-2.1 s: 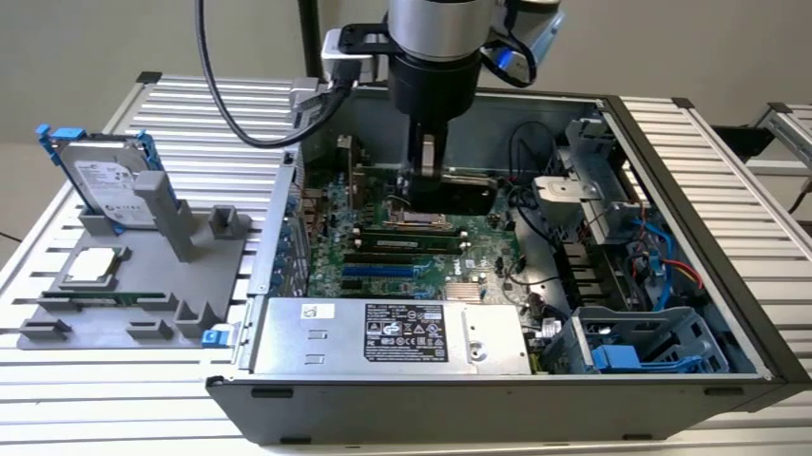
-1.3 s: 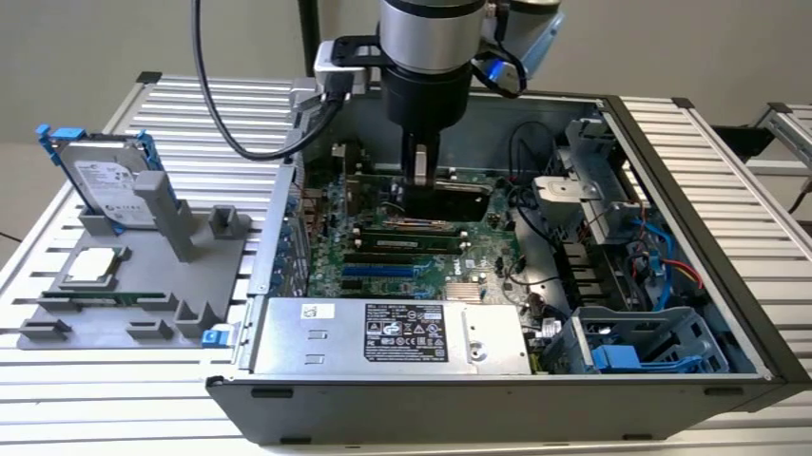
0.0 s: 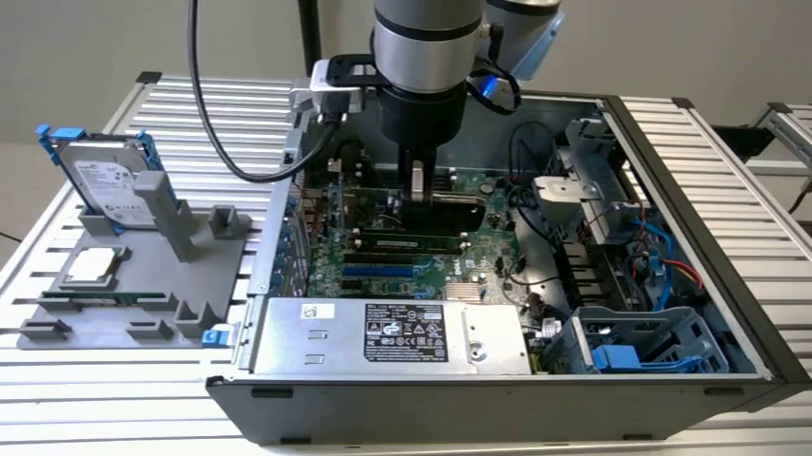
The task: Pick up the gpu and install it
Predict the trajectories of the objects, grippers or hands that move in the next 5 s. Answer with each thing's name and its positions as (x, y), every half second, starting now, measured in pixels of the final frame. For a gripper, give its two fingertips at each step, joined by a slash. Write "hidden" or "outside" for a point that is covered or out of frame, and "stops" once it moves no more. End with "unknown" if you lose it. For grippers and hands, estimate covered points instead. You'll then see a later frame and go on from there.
black graphics card: (414, 209) (412, 214) (411, 217) (411, 218) (411, 220) (410, 223) (408, 225) (405, 227) (400, 231) (395, 234) (390, 236)
gripper: (412, 209)/(412, 209) (411, 214)/(411, 214) (411, 218)/(411, 218) (411, 218)/(411, 218) (411, 220)/(411, 220) (410, 222)/(410, 222) (408, 225)/(408, 225) (405, 228)/(405, 228) (401, 230)/(401, 230) (395, 232)/(395, 232) (389, 234)/(389, 234)

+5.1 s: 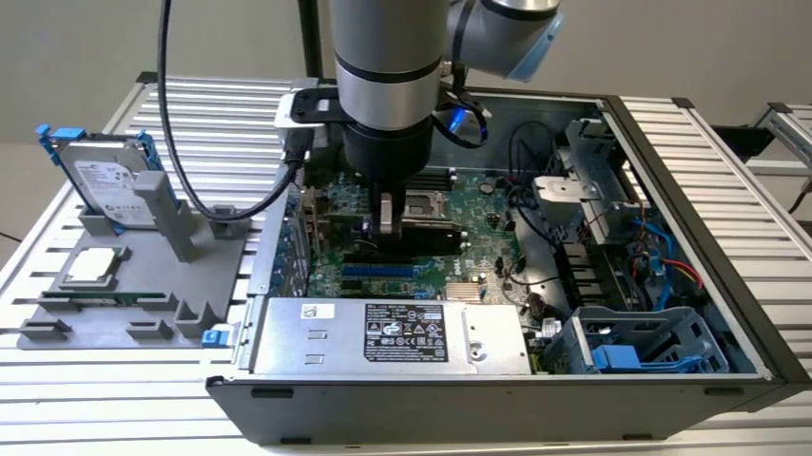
black graphics card: (390, 237) (385, 240) (381, 242) (378, 244) (376, 247) stops
gripper: (389, 234)/(389, 234) (384, 237)/(384, 237) (381, 240)/(381, 240) (379, 244)/(379, 244) (376, 246)/(376, 246) stops

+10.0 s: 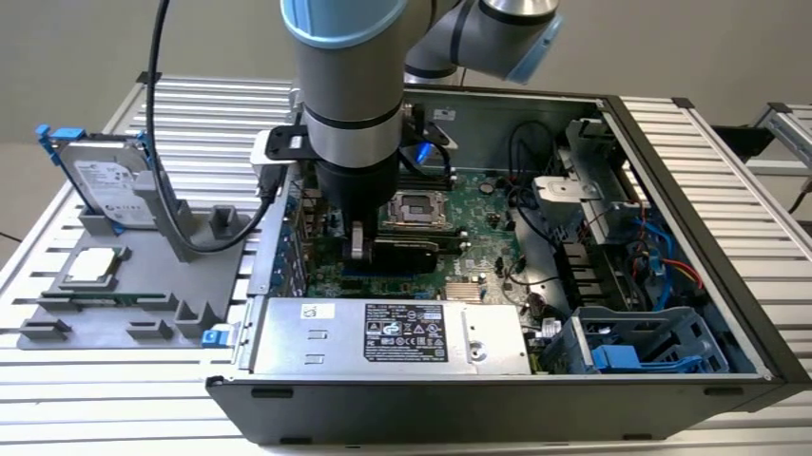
gripper: (366, 254)/(366, 254) (366, 255)/(366, 255) (366, 255)/(366, 255) (366, 255)/(366, 255) (366, 256)/(366, 256) (366, 256)/(366, 256) (366, 257)/(366, 257) (365, 259)/(365, 259) (366, 259)/(366, 259) (367, 224)/(364, 285) (367, 224)/(363, 285)

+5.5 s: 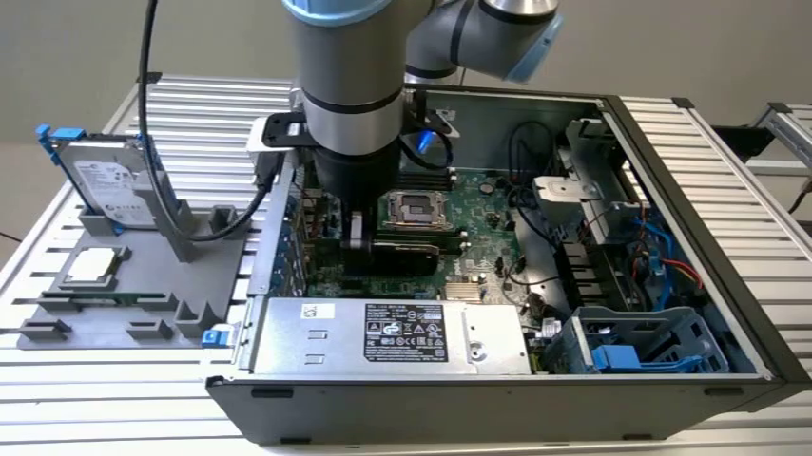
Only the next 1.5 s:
gripper: (367, 212)/(364, 274) (367, 200)/(364, 263) (366, 234)/(366, 234) (366, 234)/(366, 234)

